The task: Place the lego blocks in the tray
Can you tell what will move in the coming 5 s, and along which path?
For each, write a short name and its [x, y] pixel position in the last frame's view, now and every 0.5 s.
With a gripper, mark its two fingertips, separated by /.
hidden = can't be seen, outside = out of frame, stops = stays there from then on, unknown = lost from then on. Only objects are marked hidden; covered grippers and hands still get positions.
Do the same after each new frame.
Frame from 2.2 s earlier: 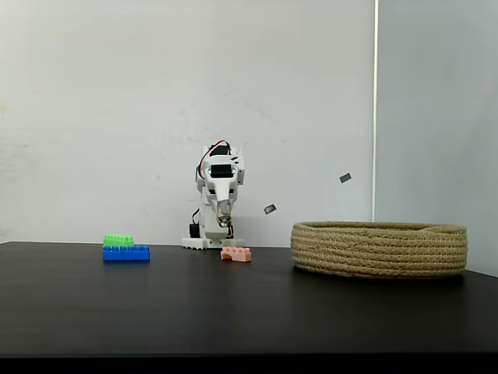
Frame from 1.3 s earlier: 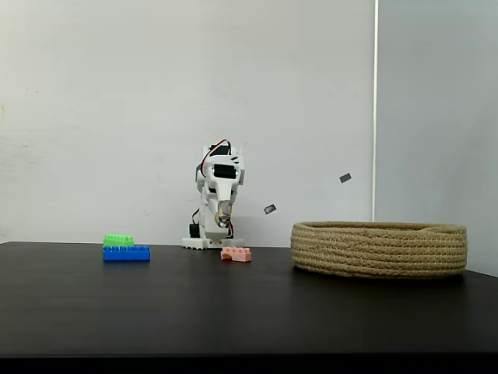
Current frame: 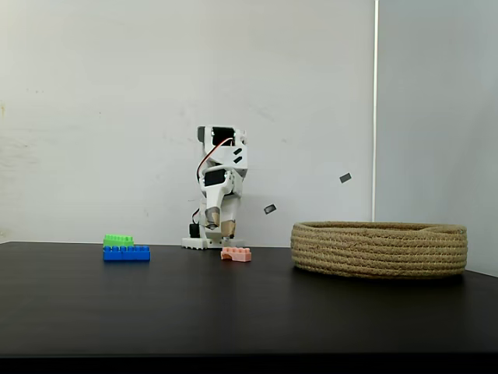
pink lego block: [236, 254] [236, 254] [233, 249] [244, 233] [304, 191] [335, 196] hidden hidden hidden hidden hidden
gripper: [230, 240]/[201, 247] [239, 255]/[202, 262] [237, 263]/[220, 266] [236, 230]/[226, 232] [311, 190]/[300, 193] [336, 199]/[304, 211] [306, 213]/[260, 225] [202, 218]/[148, 214] [147, 250]/[92, 245] [119, 270]/[60, 268] [131, 277]/[111, 277]

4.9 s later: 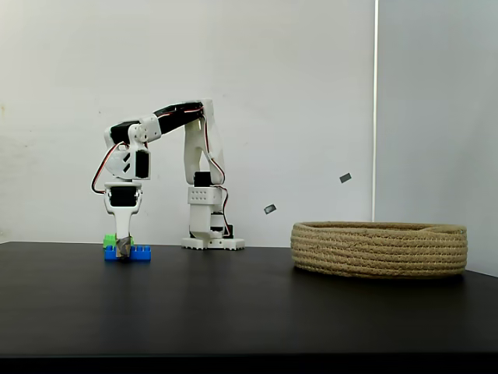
blue lego block: [128, 253] [156, 227] [265, 177] hidden hidden hidden hidden hidden hidden hidden hidden
green lego block: [118, 242] [118, 242] [118, 242] [118, 242] [118, 242] [118, 242] [118, 242] [118, 242] [118, 242] [117, 240] [112, 228]
gripper: [128, 276]/[96, 276] [157, 252]/[144, 252] [270, 170]/[257, 171] [336, 190]/[306, 199] [263, 223]/[211, 228] [136, 213]/[88, 216] [152, 244]/[104, 242] [146, 245]/[96, 241] [134, 240]/[89, 234] [131, 262]/[97, 259] [123, 266]/[117, 265]

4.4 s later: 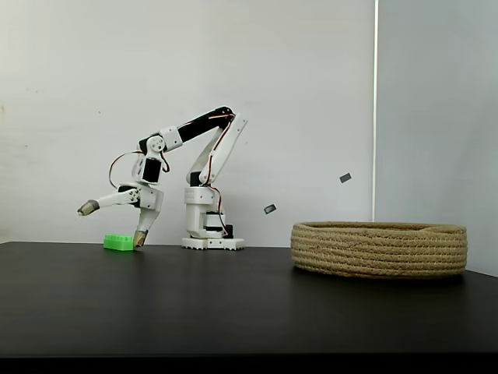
green lego block: [118, 242] [113, 231] [108, 219] [167, 181] [268, 152] [327, 160] hidden hidden hidden hidden hidden
gripper: [131, 255]/[93, 252] [126, 268]/[120, 267] [109, 251]/[103, 251] [174, 187]/[164, 189] [311, 142]/[298, 146] [362, 165]/[325, 177] [342, 135]/[314, 146] [259, 105]/[259, 105] [225, 195]/[225, 195] [223, 241]/[222, 241] [225, 242]/[198, 250]

